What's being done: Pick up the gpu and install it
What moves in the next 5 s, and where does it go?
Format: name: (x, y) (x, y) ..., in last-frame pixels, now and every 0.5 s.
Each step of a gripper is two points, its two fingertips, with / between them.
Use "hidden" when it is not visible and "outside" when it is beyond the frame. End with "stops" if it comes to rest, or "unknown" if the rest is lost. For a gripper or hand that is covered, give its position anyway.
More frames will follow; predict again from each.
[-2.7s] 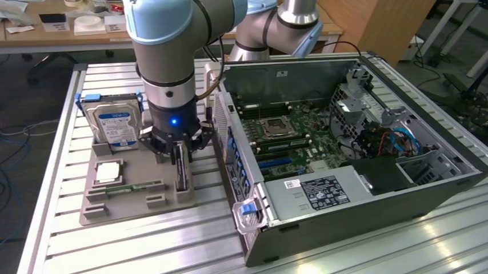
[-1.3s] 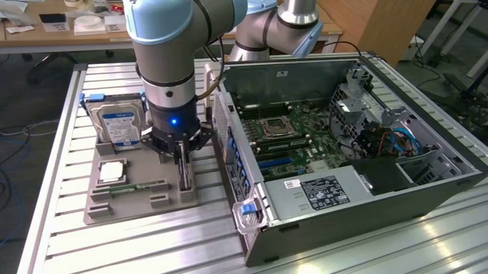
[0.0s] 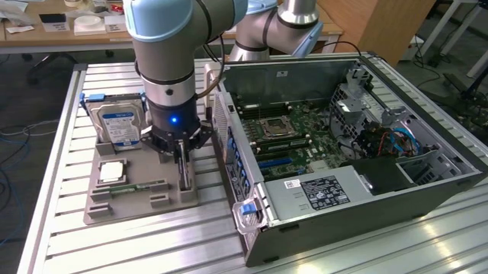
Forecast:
graphics card: (183, 161) (183, 159) (183, 158) (182, 157) (181, 150) (181, 144) (180, 140) (179, 136) (179, 132) (178, 128) (178, 123)
gripper: (144, 170)/(135, 172) (143, 167)/(134, 169) (143, 167)/(134, 169) (143, 166)/(134, 169) (140, 157)/(131, 159) (139, 153)/(129, 155) (138, 149)/(128, 151) (137, 144)/(126, 147) (136, 140)/(125, 142) (134, 136)/(123, 138) (133, 132)/(122, 134)

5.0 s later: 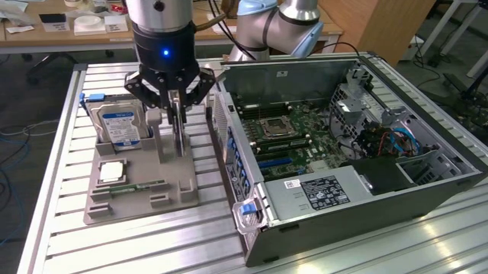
graphics card: (178, 123) (177, 118) (176, 112) (176, 107) (175, 102) (175, 98) (174, 95) (174, 92) stops
gripper: (133, 132)/(122, 134) (132, 127)/(120, 129) (130, 121)/(118, 123) (129, 115)/(116, 117) (127, 110)/(115, 111) (126, 105)/(113, 107) (124, 100)/(111, 102) (124, 98)/(111, 100) stops

